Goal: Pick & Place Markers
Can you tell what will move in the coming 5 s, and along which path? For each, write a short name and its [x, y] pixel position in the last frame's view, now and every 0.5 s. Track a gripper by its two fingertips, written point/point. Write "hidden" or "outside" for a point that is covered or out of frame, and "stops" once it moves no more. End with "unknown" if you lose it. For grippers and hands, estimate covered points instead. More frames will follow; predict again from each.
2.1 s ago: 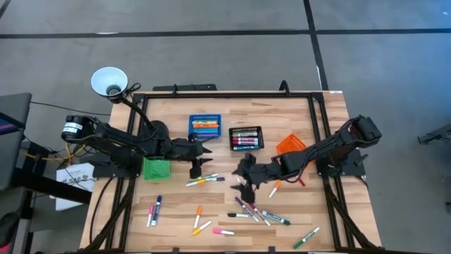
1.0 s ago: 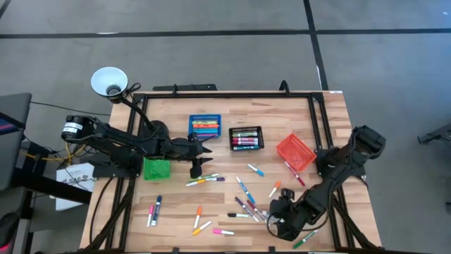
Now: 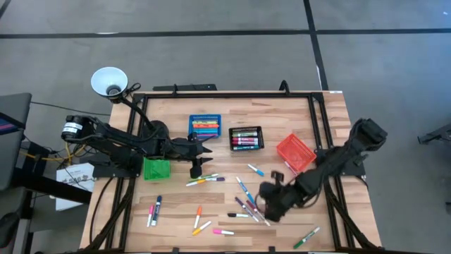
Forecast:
robot's right gripper: [261, 197]/[261, 197] [267, 198]/[267, 193] [275, 197]/[276, 188] [273, 194]/[273, 191] [251, 170]/[252, 166] [248, 140]/[248, 137] [246, 142]/[247, 136] [255, 155]/[257, 146] [260, 180]/[261, 172] [267, 183]/[268, 177] [269, 183]/[270, 178]

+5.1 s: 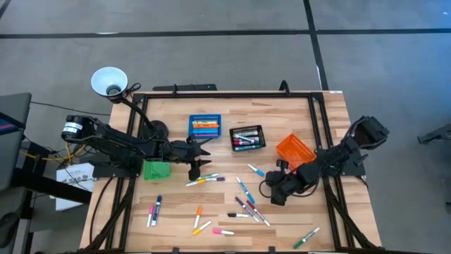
white marker with orange cap: hidden hidden hidden hidden hidden [263, 173] [250, 174] [238, 167] [226, 166] [214, 168] [213, 167]
orange basket: [296, 152] [296, 152] [296, 152] [296, 152] [296, 152] [293, 154] [286, 161] stops
thin red marker: hidden hidden [295, 174] [295, 174] hidden hidden [283, 191] [270, 209] [265, 215] [261, 217] [265, 214]
robot's left gripper: [211, 155]/[211, 161] [211, 155]/[212, 161] [211, 155]/[212, 161] [211, 155]/[212, 161] [211, 155]/[212, 161] [211, 155]/[212, 161] [214, 158]/[214, 164] [216, 162]/[216, 169] [217, 163]/[216, 173] [216, 163]/[216, 171] [216, 166]/[216, 168]
robot's right gripper: [270, 183]/[270, 180] [260, 178]/[261, 176] [259, 171]/[259, 170] [270, 172]/[272, 167] [269, 173]/[272, 167] [268, 174]/[268, 172] [253, 176]/[253, 174] [240, 167]/[241, 166] [220, 173]/[220, 171] [215, 171]/[216, 169] [215, 170]/[215, 167]

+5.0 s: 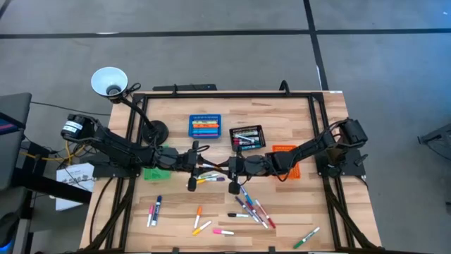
thin red marker: [265, 214] [268, 212] [272, 208] [276, 205] [280, 200] [284, 195] [288, 190] stops
thin light green marker: [204, 178] [204, 178] [204, 178] [204, 178] [204, 178] [204, 178] [204, 178] [204, 178] [204, 178] [200, 169] [197, 160]
robot's left gripper: [216, 166]/[216, 168] [216, 166]/[216, 168] [216, 166]/[216, 168] [216, 164]/[216, 166] [196, 148]/[196, 151] [163, 155]/[164, 157] [159, 163]/[161, 165] [158, 160]/[162, 166] [170, 156]/[174, 161] [188, 158]/[189, 162] [196, 171]/[197, 177]
robot's right gripper: [215, 170]/[215, 167] [218, 171]/[219, 165] [222, 174]/[224, 163] [223, 178]/[225, 169] [224, 181]/[225, 172] [224, 181]/[225, 173] [224, 184]/[225, 176] [220, 184]/[220, 174] [219, 183]/[219, 176] [217, 182]/[217, 181] [210, 184]/[210, 182]

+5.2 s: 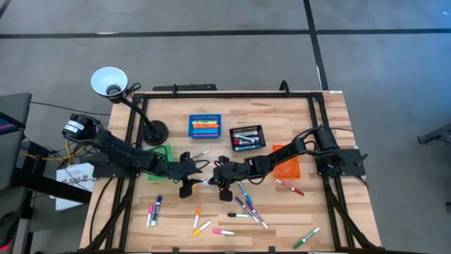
white marker with purple cap: [207, 182] [205, 180] [204, 179] [191, 173] [161, 161] hidden hidden hidden hidden hidden hidden
thin light green marker: [195, 156] [193, 148] [193, 142] stops
robot's left gripper: [202, 173]/[203, 181] [203, 178]/[203, 183] [204, 179]/[204, 181] [190, 174]/[190, 176] [163, 160]/[164, 162] [159, 164]/[160, 166] [165, 162]/[168, 165] [177, 168]/[179, 171] [190, 180]/[190, 184] [193, 179]/[195, 186] [194, 181]/[195, 183]
robot's right gripper: [210, 184]/[210, 181] [208, 182]/[208, 180] [209, 183]/[209, 177] [213, 186]/[214, 174] [214, 190]/[214, 178] [213, 190]/[214, 179] [207, 185]/[207, 173] [207, 183]/[206, 172] [207, 184]/[206, 172] [215, 181]/[213, 169] [217, 180]/[216, 169]

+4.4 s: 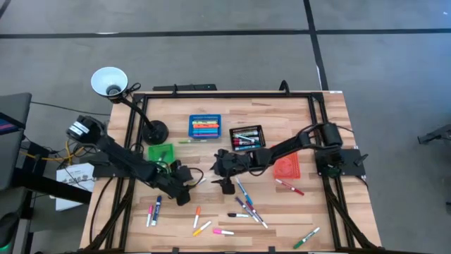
white marker with yellow cap: [197, 183] [197, 181] [194, 175] [183, 170] [169, 166] [165, 168] stops
robot's left gripper: [194, 179]/[195, 186] [194, 180]/[195, 184] [196, 180]/[196, 182] [169, 165]/[169, 165] [161, 165]/[161, 165] [157, 180]/[159, 183] [143, 199]/[147, 201] [145, 206]/[149, 209] [148, 208]/[151, 211] stops
robot's right gripper: [211, 182]/[210, 171] [218, 180]/[216, 169] [218, 181]/[217, 169] [220, 181]/[219, 169] [221, 188]/[220, 176] [219, 187]/[218, 175] [219, 186]/[218, 174] [219, 186]/[218, 174] [219, 186]/[218, 174] [219, 183]/[218, 171] [219, 182]/[218, 170]

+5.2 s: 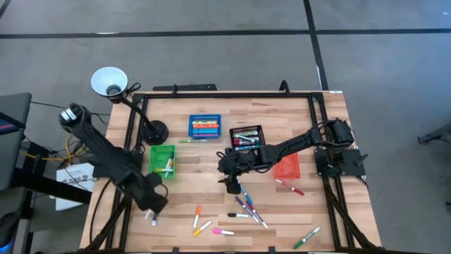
white marker with pink cap: [151, 210] hidden hidden hidden hidden [161, 159] stops
robot's left gripper: [154, 203]/[155, 204] [172, 160]/[173, 161] [165, 153]/[168, 155] [172, 154]/[175, 157] [189, 173]/[190, 176] [195, 206]/[196, 210] [198, 208]/[200, 212] [200, 203]/[202, 207] [192, 204]/[195, 208] [195, 209]/[198, 212] [197, 210]/[200, 214]
robot's right gripper: [219, 182]/[218, 170] [218, 182]/[218, 170] [218, 182]/[218, 171] [218, 182]/[217, 171] [217, 188]/[215, 176] [227, 191]/[225, 179] [250, 197]/[248, 185] [252, 196]/[248, 182] [246, 182]/[244, 169] stops

